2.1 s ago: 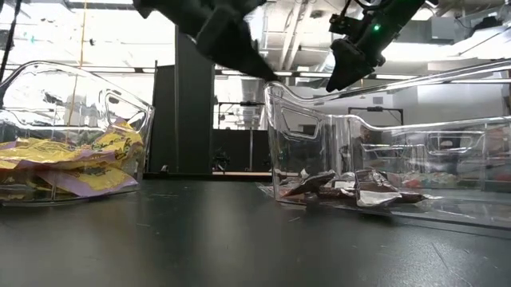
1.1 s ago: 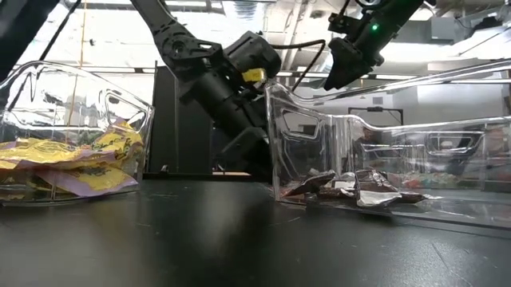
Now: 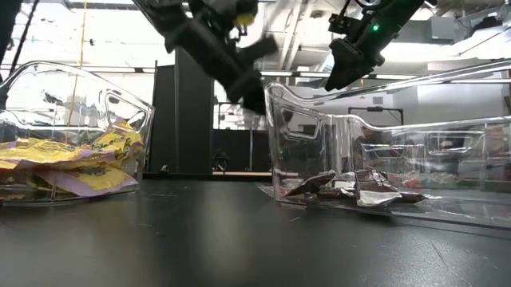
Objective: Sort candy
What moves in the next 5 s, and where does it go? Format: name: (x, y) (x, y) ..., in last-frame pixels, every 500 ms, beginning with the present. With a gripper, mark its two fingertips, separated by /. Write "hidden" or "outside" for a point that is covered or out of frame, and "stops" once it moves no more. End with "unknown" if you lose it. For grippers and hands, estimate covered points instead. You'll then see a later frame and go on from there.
brown chocolate packet: (287, 116) (302, 30) (294, 13) (296, 17) (341, 96) (427, 191) (434, 194) stops
robot's left gripper: (282, 121)/(282, 121) (305, 28)/(303, 27) outside (321, 21)/(318, 18) (323, 37)/(302, 13) (344, 68)/(332, 41) (275, 109)/(279, 108) (228, 54)/(232, 45) (189, 43)/(190, 33) (186, 47)/(188, 37) (187, 53)/(189, 42)
robot's right gripper: (326, 89)/(337, 88) (325, 89)/(336, 87) (325, 88)/(336, 86) (325, 88)/(335, 86) (324, 87)/(335, 86) (324, 87)/(334, 85) (322, 87)/(332, 88) (290, 120)/(301, 124) (286, 176)/(299, 174) (293, 187)/(299, 185) (296, 138)/(296, 138)

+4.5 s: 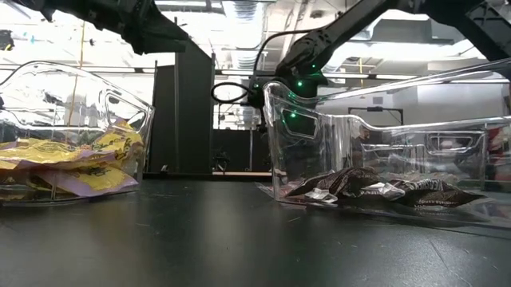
red wrapped candy: hidden hidden (402, 114) (402, 137) (402, 175) stops
teal wrapped candy: hidden hidden hidden hidden hidden hidden hidden hidden (321, 149) (356, 118) (398, 107)
robot's left gripper: (186, 47)/(188, 37) (187, 53)/(189, 42) (205, 88)/(207, 81) (207, 91)/(210, 84) (207, 92)/(210, 84) (218, 98)/(220, 91) stops
robot's right gripper: (293, 187)/(299, 185) (296, 138)/(296, 138) (373, 103)/(374, 103) (406, 119)/(421, 116) (409, 123)/(427, 119) (353, 118)/(364, 119) (338, 159)/(349, 162) (327, 182)/(338, 184) (324, 168)/(325, 168) (341, 96)/(341, 96) (410, 104)/(414, 104)

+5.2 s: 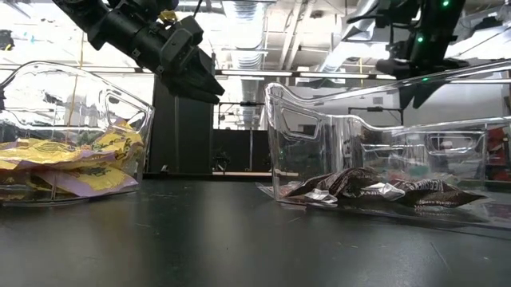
teal wrapped candy: (410, 113) (418, 173) stops
robot's left gripper: (219, 100)/(222, 92) (220, 110)/(209, 100) (249, 132)/(230, 124) (254, 125)/(237, 118) (251, 125)/(234, 120) (252, 125)/(235, 120) (252, 127)/(239, 125) (251, 129)/(241, 128) (247, 130)/(229, 126) (253, 124)/(236, 123) (250, 128)/(234, 125)
robot's right gripper: (403, 108)/(415, 107) (338, 82)/(348, 86) (350, 131)/(351, 129) (339, 171)/(338, 173) (321, 191)/(316, 189) (306, 174)/(306, 174) (333, 112)/(334, 112) (392, 89)/(399, 88) (373, 82)/(385, 81) (363, 119)/(356, 118) (364, 161)/(355, 163)

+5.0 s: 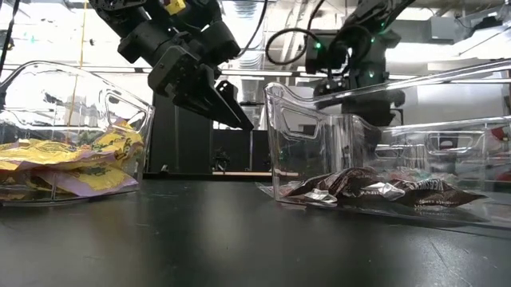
teal wrapped candy: hidden hidden (359, 158) (380, 108) (396, 135) (403, 166) (402, 170) stops
robot's right gripper: (364, 161)/(355, 163) (362, 181)/(354, 181) (355, 168)/(354, 168) (365, 96)/(365, 96) (404, 89)/(409, 87) (380, 87)/(389, 87) (363, 128)/(359, 131) (363, 169)/(355, 169) (356, 183)/(349, 183) (355, 184)/(354, 184) (353, 132)/(353, 132)

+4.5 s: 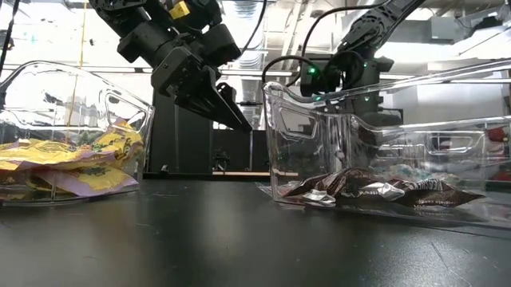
brown chocolate packet: (434, 194) (434, 194) (434, 194) (433, 194) (431, 193) (429, 193) (431, 192) (450, 192) (464, 192) (476, 192) (489, 191)
clear bin of chocolates: (390, 150) (390, 150) (390, 150) (390, 150) (389, 151) (389, 151) (394, 151) (420, 147) (434, 147) (444, 147) (454, 147)
red wrapped candy: hidden hidden hidden (419, 113) (427, 136) (435, 159) (442, 178) stops
robot's left gripper: (248, 130)/(235, 126) (248, 130)/(235, 126) (249, 129)/(236, 125) (249, 129)/(236, 126) (249, 129)/(236, 126) (250, 128)/(236, 125) (250, 128)/(236, 126) (249, 129)/(236, 126) (249, 129)/(235, 127) (249, 129)/(235, 126) (271, 149)/(259, 145)
robot's right gripper: (355, 184)/(354, 184) (353, 132)/(353, 132) (414, 106)/(414, 106) (419, 108)/(423, 106) (374, 100)/(382, 100) (363, 101)/(354, 107) (342, 126)/(337, 128) (353, 131)/(353, 131) (418, 136)/(417, 136) (406, 116)/(401, 119) (362, 72)/(357, 83)

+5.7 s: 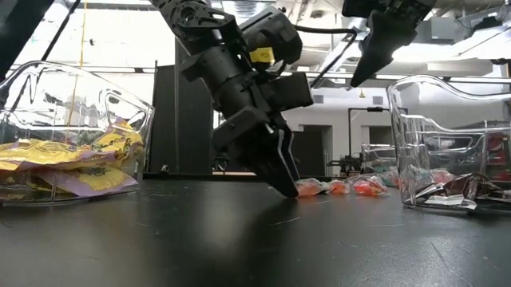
orange wrapped candy: (304, 188) (319, 154) (343, 83) (368, 90) (389, 99) (402, 134) (421, 172) stops
robot's left gripper: (292, 197)/(285, 204) (309, 156)/(309, 157) (340, 82)/(341, 82) (358, 71)/(359, 70) (391, 99)/(392, 99) (385, 115)/(393, 113) (362, 112)/(377, 108) (359, 78)/(360, 77) (337, 16)/(337, 16) (251, 20)/(251, 20) (214, 42)/(214, 42)
robot's right gripper: (356, 75)/(352, 84) (349, 64)/(346, 70) (357, 20)/(362, 22) (355, 16)/(361, 18) (349, 4)/(355, 6) (349, 3)/(355, 5) outside/(358, 1) outside outside (345, 17)/(345, 25) (317, 94)/(319, 103)

